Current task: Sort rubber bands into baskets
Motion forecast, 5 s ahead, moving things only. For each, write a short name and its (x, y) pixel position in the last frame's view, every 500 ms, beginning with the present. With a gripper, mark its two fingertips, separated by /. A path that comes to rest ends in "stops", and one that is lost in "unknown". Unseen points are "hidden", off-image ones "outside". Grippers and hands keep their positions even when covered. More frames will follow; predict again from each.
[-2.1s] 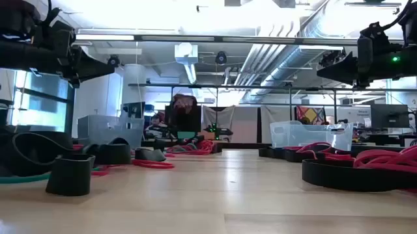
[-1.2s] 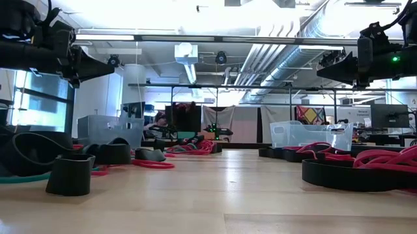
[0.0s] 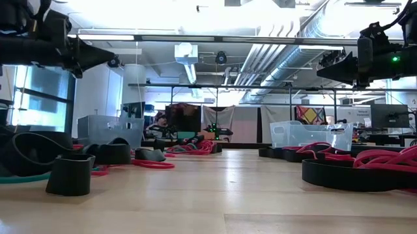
robot's left gripper: (115, 56)/(115, 56) (114, 56)/(114, 56) (112, 60)/(112, 60) (114, 76)/(114, 76) (114, 67)/(114, 67) (126, 70)/(126, 70) (135, 74)/(135, 74) (107, 83)/(106, 82) (30, 99)/(19, 94) outside outside

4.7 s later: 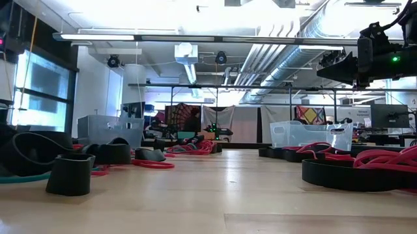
thin dark rubber band: hidden hidden hidden hidden hidden hidden (118, 79) (117, 91) (119, 111) (118, 125) hidden
robot's left gripper: outside outside outside outside outside (87, 14)/(87, 14) (133, 49)/(133, 49) (121, 71)/(121, 71) (122, 98)/(122, 98) (113, 115)/(113, 115) (119, 117)/(121, 118)

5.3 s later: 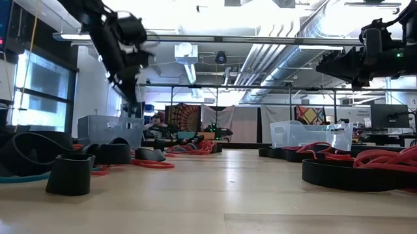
thin dark rubber band: hidden hidden hidden hidden hidden hidden hidden (150, 95) (137, 82) (117, 97) (111, 113)
robot's left gripper: (135, 102)/(137, 103) (142, 76)/(139, 74) (142, 110)/(140, 107) (145, 139)/(145, 137) (137, 151)/(138, 151) (134, 157)/(133, 156) (142, 153)/(142, 153) (165, 94)/(165, 94) (145, 72)/(145, 72) (122, 89)/(122, 89) (108, 115)/(108, 115)

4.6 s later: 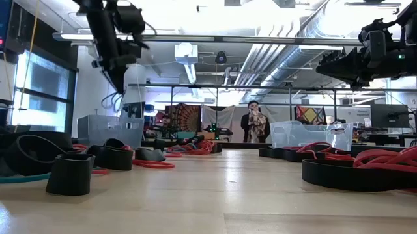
thin dark rubber band: (113, 102) (110, 116) (108, 127) hidden hidden hidden hidden hidden hidden hidden hidden
robot's left gripper: (120, 94)/(120, 94) (107, 118)/(107, 118) (109, 119)/(110, 119) (116, 103)/(118, 103) (110, 83)/(107, 81) (33, 67)/(20, 60) outside outside outside outside outside

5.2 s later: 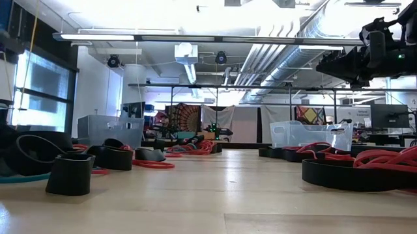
robot's left gripper: outside outside outside outside outside outside outside outside (21, 5)/(21, 5) outside (112, 16)/(112, 16)

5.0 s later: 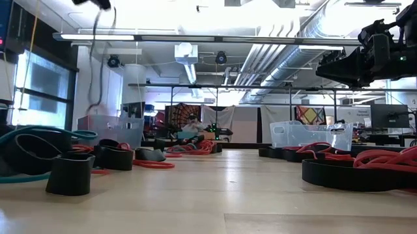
thin dark rubber band: (100, 60) (120, 93) (136, 110) (145, 101) (153, 79) (158, 58) (167, 68) (136, 96) (119, 116) hidden hidden
red rubber band: (103, 124) (116, 138) (126, 145) (130, 141) (130, 133) (124, 132) (120, 144) stops
robot's left gripper: (112, 16)/(112, 16) (137, 61)/(137, 61) (137, 114)/(137, 114) (143, 106)/(143, 106) (167, 33)/(167, 33) (166, 1)/(166, 1) (165, 40)/(165, 40) (126, 75)/(126, 75) (120, 103)/(120, 103) (119, 111)/(122, 111) (141, 92)/(144, 92)

